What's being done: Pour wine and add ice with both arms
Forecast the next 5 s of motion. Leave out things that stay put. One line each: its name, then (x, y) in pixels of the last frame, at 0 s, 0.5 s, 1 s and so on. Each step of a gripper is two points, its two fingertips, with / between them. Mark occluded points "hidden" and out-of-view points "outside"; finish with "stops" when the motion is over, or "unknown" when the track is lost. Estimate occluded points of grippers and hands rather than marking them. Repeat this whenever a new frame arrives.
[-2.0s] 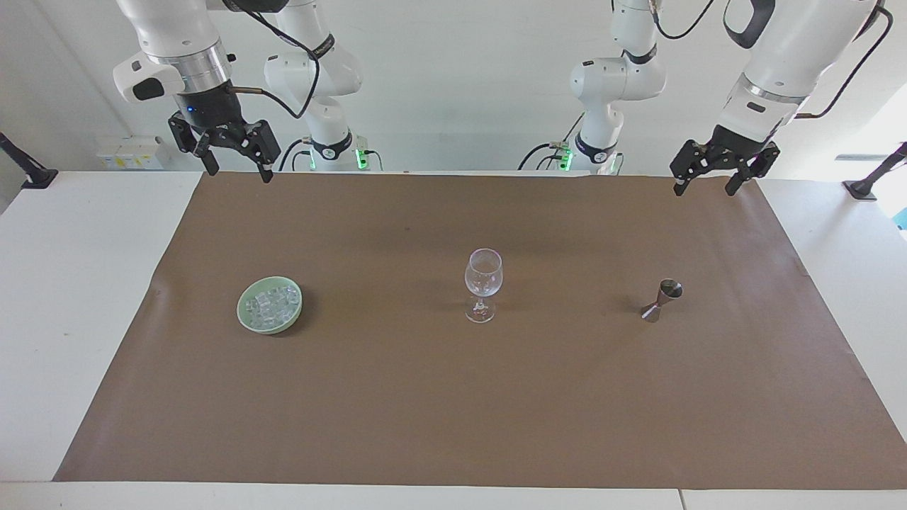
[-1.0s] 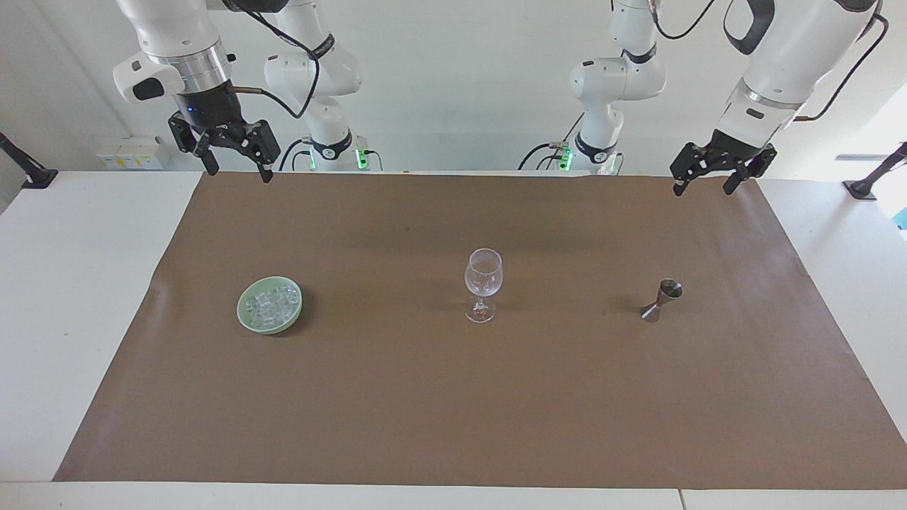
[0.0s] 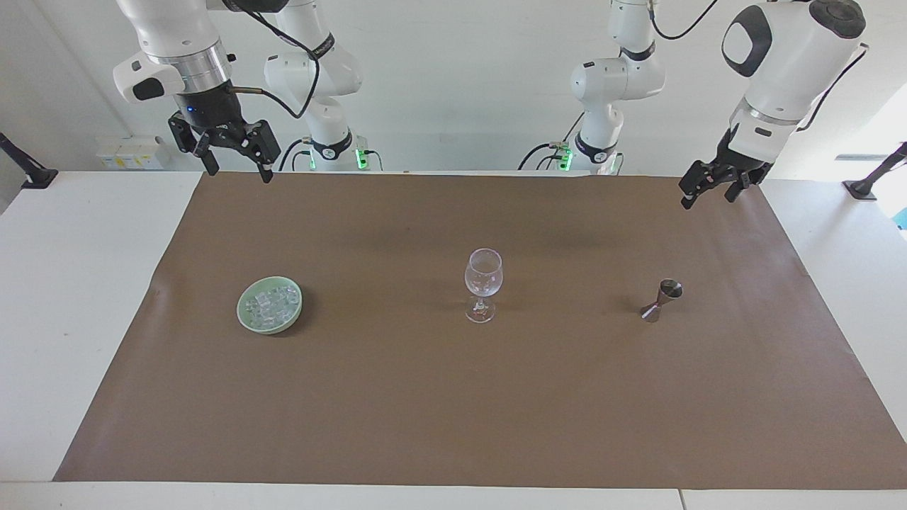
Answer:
robot's left gripper: (688, 206)/(727, 199) (682, 223)/(707, 208) (689, 243)/(694, 218) (707, 254)/(697, 225) (702, 269)/(681, 238) (703, 279)/(673, 251) (701, 284)/(665, 260) (685, 289)/(649, 267) (679, 297)/(641, 277) (674, 303)/(637, 284) (673, 308)/(635, 289)

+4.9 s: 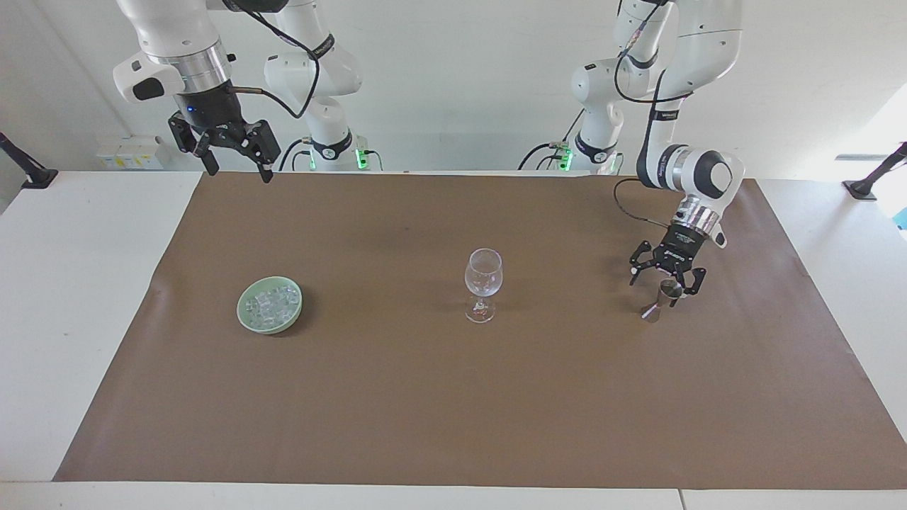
metal jigger: (660, 300) (660, 300) (660, 300) (660, 300) (660, 300) (660, 300) (659, 299) (656, 298) (642, 292) (609, 276) (579, 265)
robot's left gripper: (672, 307)/(634, 288) (670, 309)/(638, 293) (669, 309)/(641, 296) (670, 311)/(644, 299) (671, 312)/(648, 302) (668, 312)/(652, 305) (664, 311)/(655, 307) (666, 312)/(657, 308) (647, 305)/(637, 301) (616, 290)/(606, 286) (584, 277)/(574, 273)

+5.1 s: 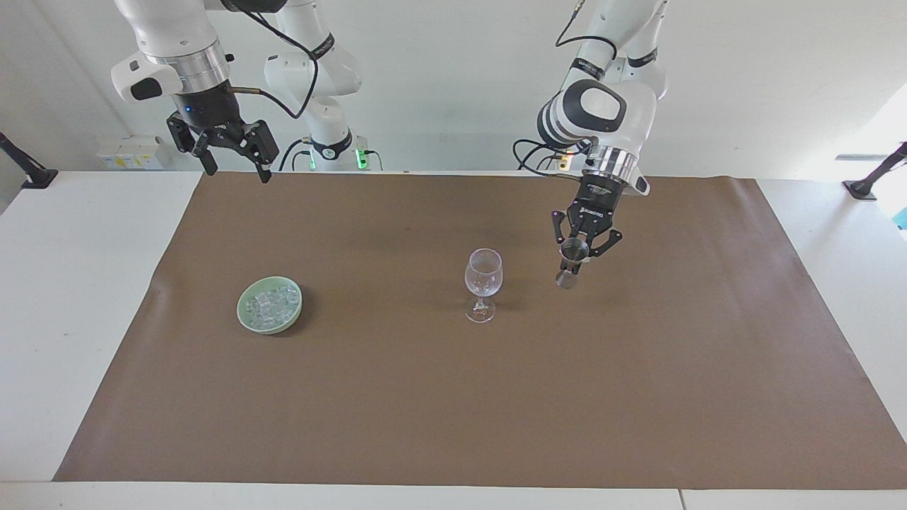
metal jigger: (571, 262) (546, 270) (530, 273) (518, 272) (511, 269) stops
robot's left gripper: (577, 275)/(566, 271) (552, 284)/(541, 280) (536, 289)/(526, 285) (523, 285)/(514, 281) (516, 282)/(508, 279) (514, 278)/(507, 274) stops

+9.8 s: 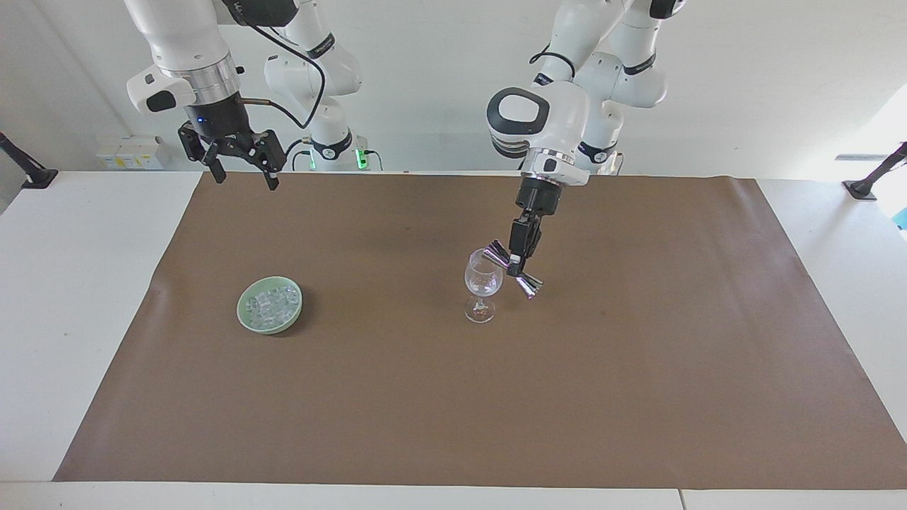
metal jigger: (512, 269) (511, 269) (510, 268) (513, 270) (525, 275) (536, 280) (544, 280) (551, 279) (552, 278) (561, 278) (574, 278)
robot's left gripper: (513, 278)/(515, 278) (513, 277)/(515, 278) (513, 277)/(515, 278) (512, 277)/(513, 277) (531, 287)/(531, 287) (541, 291)/(540, 290) (547, 289)/(545, 289) (553, 288)/(549, 287) (558, 290)/(552, 288) (568, 290)/(560, 287) (586, 290)/(577, 287)
robot's right gripper: (223, 180)/(272, 186) (223, 180)/(272, 186) (223, 180)/(272, 186) (220, 183)/(270, 190) (204, 199)/(256, 203) (208, 234)/(256, 237) (221, 255)/(266, 258) (231, 282)/(272, 284) (241, 292)/(277, 292) stops

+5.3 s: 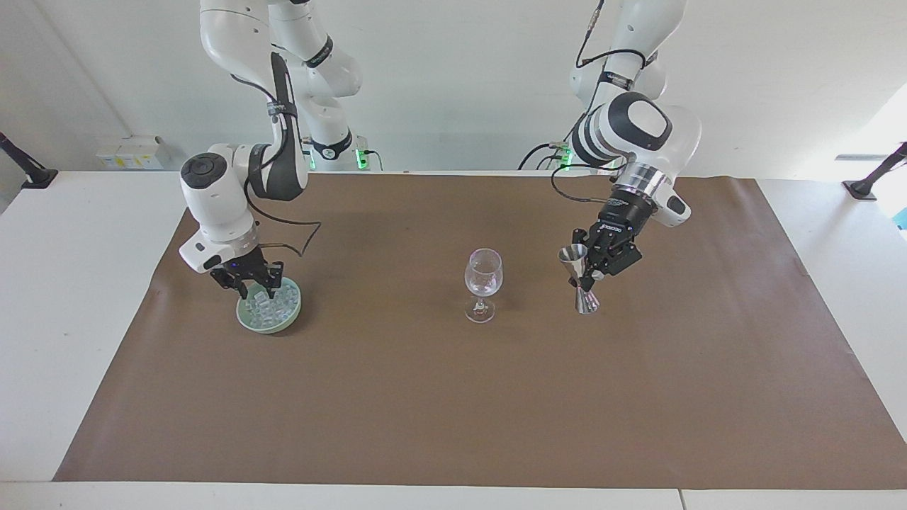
metal jigger: (580, 278) (580, 278) (591, 279) (602, 277) (617, 274) (634, 275) (652, 278) (669, 282) (666, 291) (657, 293) (653, 295)
ice cube: (261, 315) (258, 315) (255, 313) (254, 313) (254, 314) (254, 315) (253, 316) (256, 312) (281, 284) (341, 257) (435, 244)
robot's left gripper: (587, 290)/(577, 286) (587, 290)/(577, 286) (594, 291)/(585, 288) (607, 289)/(598, 284) (623, 288)/(614, 282) (635, 287)/(626, 280) (654, 291)/(645, 285) (672, 292)/(664, 286) (664, 302)/(656, 297) (657, 305)/(649, 299) (653, 306)/(645, 300)
robot's right gripper: (245, 297)/(271, 297) (256, 298)/(261, 298) (255, 297)/(258, 297) (239, 305)/(257, 307) (244, 311)/(260, 316) (245, 312)/(263, 318) (248, 314)/(262, 320) (248, 316)/(260, 320) (273, 282)/(287, 285) (338, 255)/(353, 257) (433, 243)/(446, 243)

